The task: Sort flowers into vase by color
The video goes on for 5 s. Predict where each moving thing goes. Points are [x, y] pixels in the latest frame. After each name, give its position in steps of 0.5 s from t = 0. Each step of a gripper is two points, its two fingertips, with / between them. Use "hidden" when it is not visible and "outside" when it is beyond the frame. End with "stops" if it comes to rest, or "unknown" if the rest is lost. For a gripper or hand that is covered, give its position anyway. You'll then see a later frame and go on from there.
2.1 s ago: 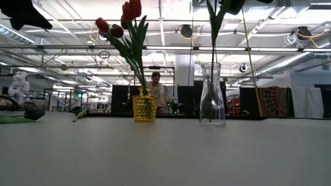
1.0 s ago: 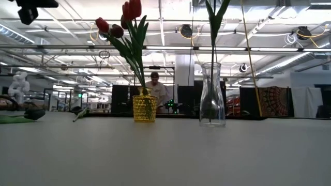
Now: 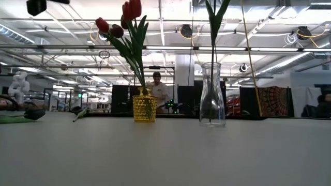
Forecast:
robot's left gripper: [70, 2]/[70, 2] [48, 27]/[48, 27] [42, 30]/[42, 30] [38, 29]/[38, 29] [38, 58]/[38, 58] [36, 74]/[36, 74] [48, 77]/[48, 77] [63, 76]/[64, 76] [73, 90]/[73, 90] [79, 97]/[79, 97] [82, 102]/[82, 102]

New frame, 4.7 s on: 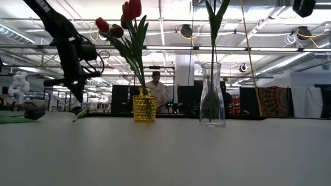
robot's left gripper: [82, 101]/[82, 101] [81, 102]/[81, 102] [79, 103]/[81, 102] [75, 104]/[81, 103] [75, 108]/[81, 107] [75, 116]/[82, 115] [79, 116]/[85, 115] [78, 115]/[84, 114] [77, 115]/[83, 115] [73, 116]/[79, 115] [72, 118]/[79, 117]

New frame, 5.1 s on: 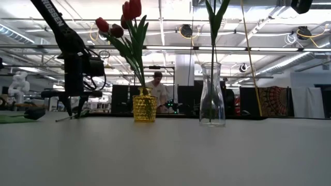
dark tulip with green leaves: [77, 115] [77, 115] [76, 113] [73, 106] [71, 76] [71, 41] [70, 12] hidden hidden hidden hidden
robot's left gripper: [72, 119]/[79, 119] [73, 119]/[78, 118] [76, 118]/[76, 118] [70, 107]/[71, 107] [71, 87]/[72, 87] [70, 53]/[70, 53] [75, 6]/[75, 6] outside outside outside outside

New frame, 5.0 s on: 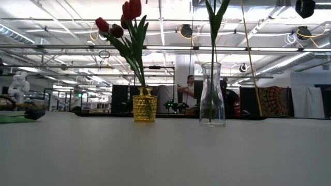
dark tulip with green leaves: hidden hidden hidden [193, 5] [197, 6] [198, 7] [199, 7] stops

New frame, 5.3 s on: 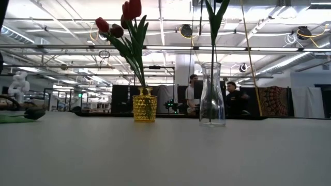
dark tulip with green leaves: [201, 7] [202, 6] [204, 5] [209, 5] [210, 8] [206, 14] [202, 21] [202, 21] [202, 22] [202, 30] [201, 52]
robot's right gripper: outside outside outside outside outside outside [189, 0]/[189, 0] [189, 1]/[189, 1] outside/[189, 1] outside/[189, 2] outside/[189, 6]

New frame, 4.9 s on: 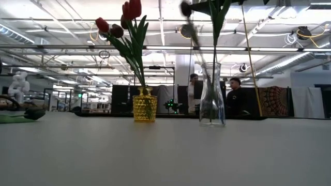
robot's left gripper: outside outside outside outside [28, 2]/outside outside outside outside outside outside outside
robot's right gripper: outside/[189, 7] outside outside outside outside stops

